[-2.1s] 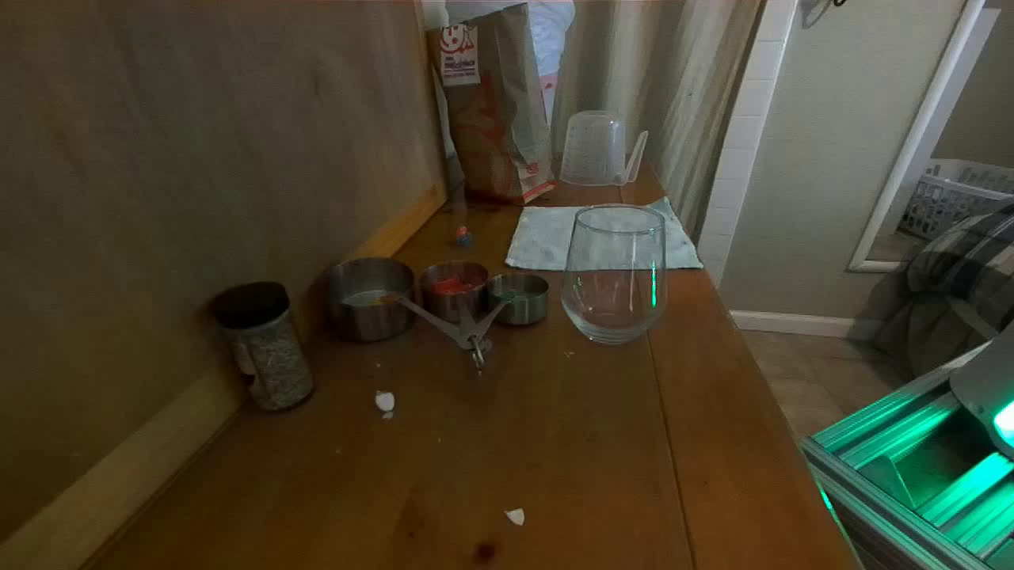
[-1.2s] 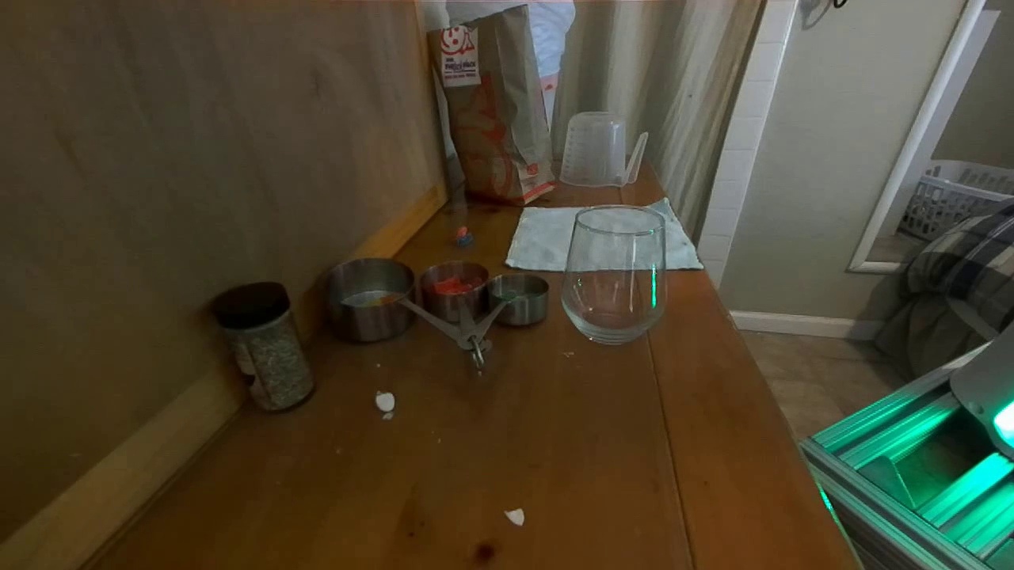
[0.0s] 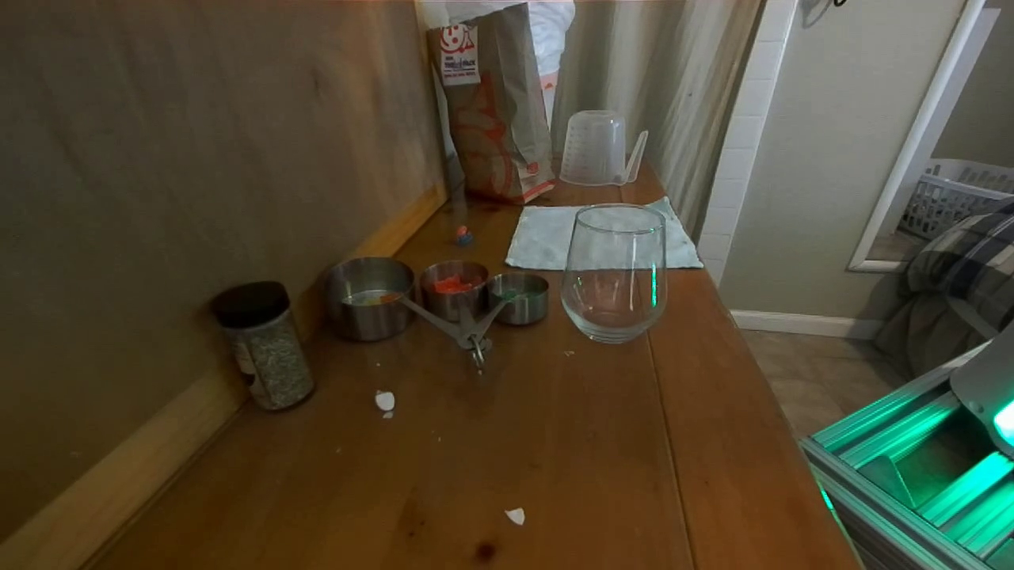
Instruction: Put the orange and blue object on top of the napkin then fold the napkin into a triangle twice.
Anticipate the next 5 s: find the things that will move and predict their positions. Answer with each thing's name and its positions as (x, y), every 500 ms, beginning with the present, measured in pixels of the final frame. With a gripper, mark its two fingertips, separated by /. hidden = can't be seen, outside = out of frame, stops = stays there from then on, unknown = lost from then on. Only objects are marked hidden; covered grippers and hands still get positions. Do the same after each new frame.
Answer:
gripper: outside outside (579, 30)/(579, 4) (549, 96)/(540, 83) (541, 118)/(523, 110) (510, 168)/(480, 173) (506, 201)/(474, 217) (493, 217)/(458, 234) (482, 222)/(448, 239) (475, 227)/(449, 240) (473, 229)/(453, 240)

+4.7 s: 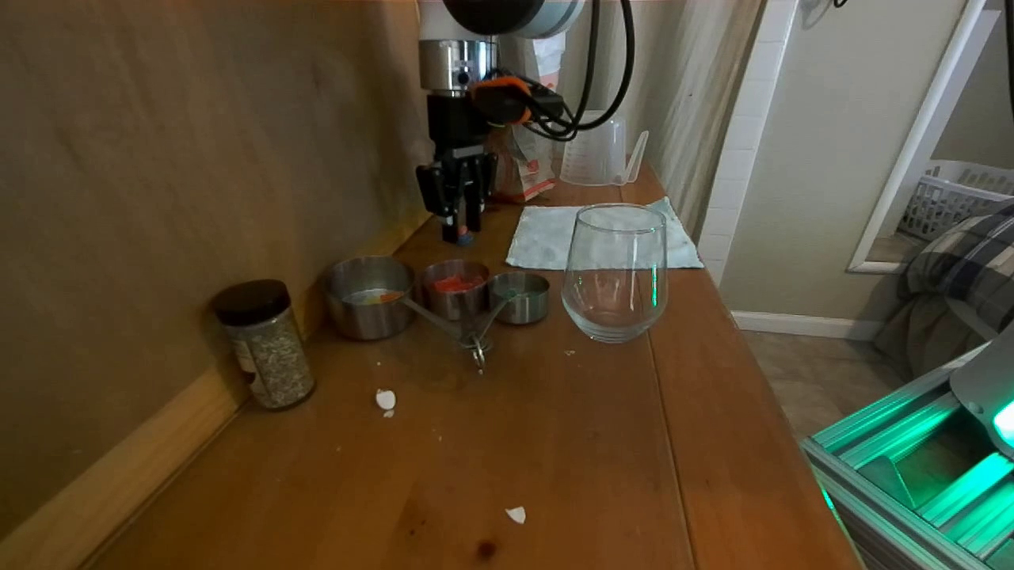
small orange and blue toy: (464, 236) (464, 236) (464, 236) (464, 236) (464, 236) (467, 233) (466, 226) (466, 212) (479, 222) stops
gripper: (474, 229)/(452, 240) (473, 230)/(454, 240) (471, 232)/(455, 240) (470, 233)/(457, 239) (470, 232)/(459, 238) (473, 230)/(463, 235) (472, 223)/(464, 226) (469, 211)/(464, 213) (473, 197)/(465, 200) (485, 194)/(475, 198) (497, 201)/(465, 214)

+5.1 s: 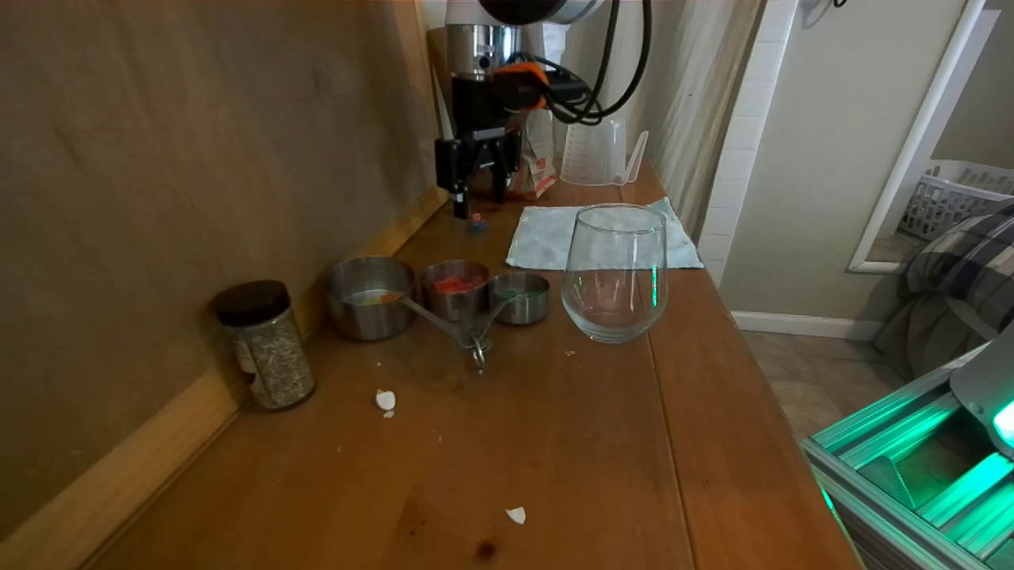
small orange and blue toy: (477, 223) (477, 223) (476, 223) (474, 223) hidden hidden hidden hidden hidden (512, 199) (530, 203)
gripper: (497, 202)/(463, 216) (489, 218)/(469, 226) (484, 219)/(466, 226) (480, 222)/(466, 228) (474, 225)/(465, 228) (472, 225)/(466, 227) (471, 225)/(468, 226) (472, 223)/(470, 224) (475, 213)/(473, 214) (495, 204)/(493, 204) (539, 203)/(537, 203)

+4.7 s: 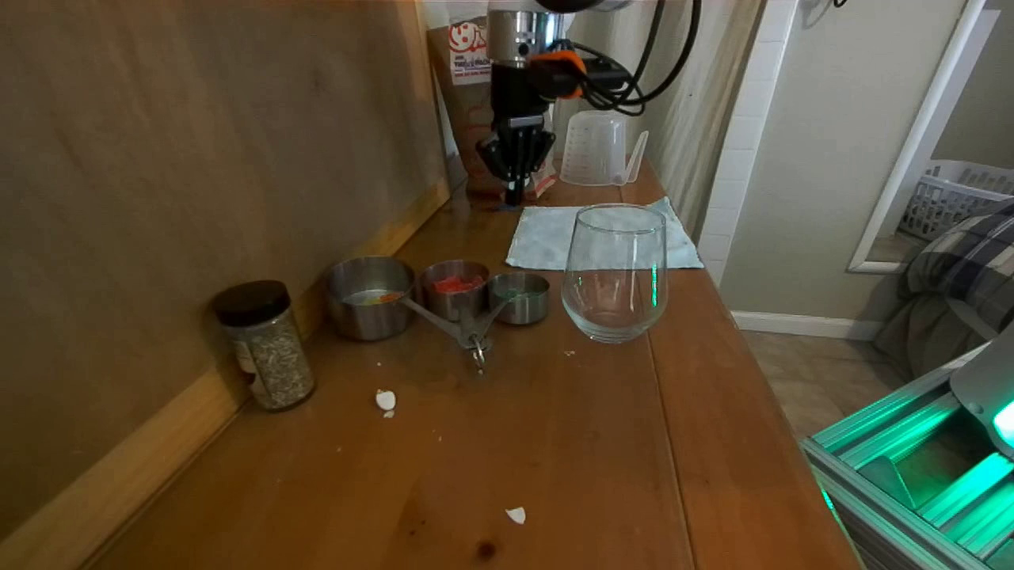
small orange and blue toy: (512, 199) (547, 206) (582, 213) (595, 218) stops
gripper: (515, 202)/(513, 203) (558, 206)/(557, 207) (588, 213)/(586, 214) (601, 211)/(596, 213) (611, 208)/(594, 215) (615, 196)/(578, 208) (589, 182)/(539, 192) (564, 200)/(512, 213) (545, 223)/(497, 239) (535, 237)/(496, 254) (536, 237)/(492, 256)

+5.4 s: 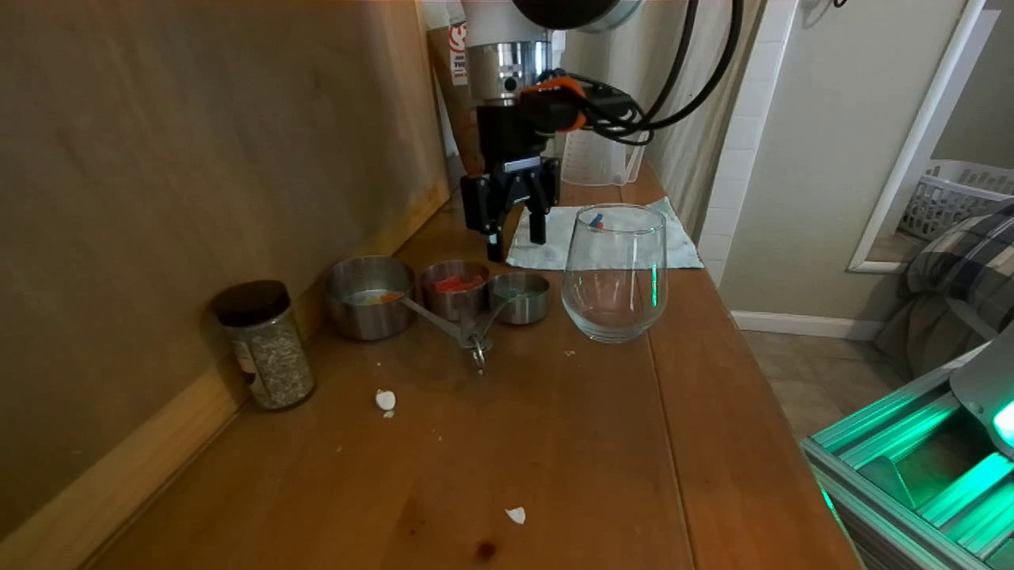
pale blue napkin: (602, 236) (604, 236) (605, 236) (605, 234) (606, 232) (607, 230) (608, 229) (608, 227) (614, 223) (626, 219) (631, 220)
gripper: (536, 242)/(498, 259) (535, 250)/(510, 262) (532, 253)/(514, 262) (526, 244)/(524, 245) (531, 219)/(529, 220) (553, 200)/(550, 201) (563, 195)/(560, 196) (576, 194)/(573, 195) (588, 185)/(585, 186) (645, 183)/(642, 184) (652, 184)/(650, 185)

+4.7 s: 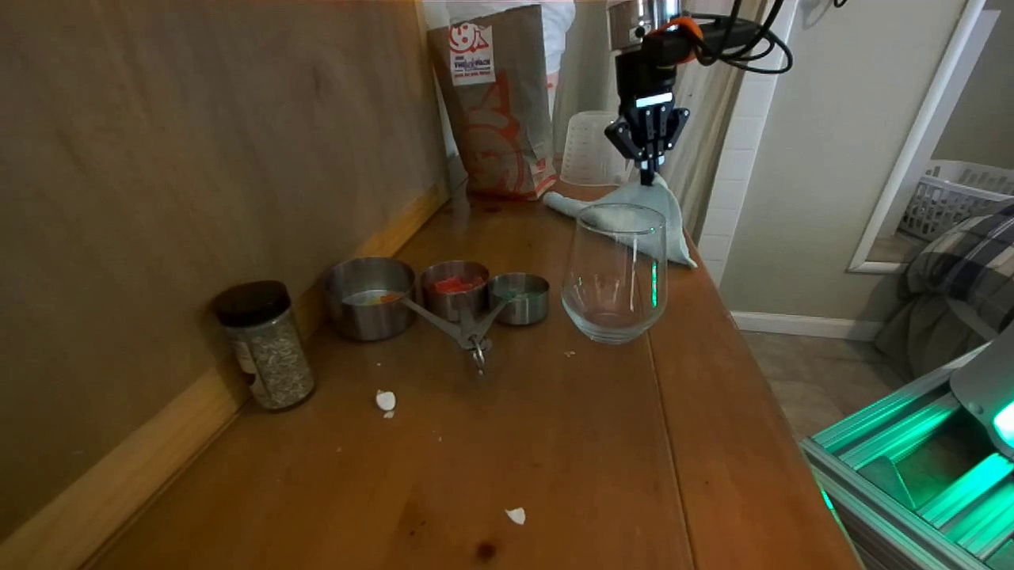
gripper: (651, 182)/(649, 183) (654, 189)/(652, 190) (669, 187)/(644, 196) (680, 175)/(634, 191) (650, 158)/(600, 168) (598, 164)/(552, 170) (575, 182)/(532, 188) (566, 188)/(533, 196) (556, 197)/(541, 201) (547, 191)/(545, 191) (565, 171)/(563, 172)

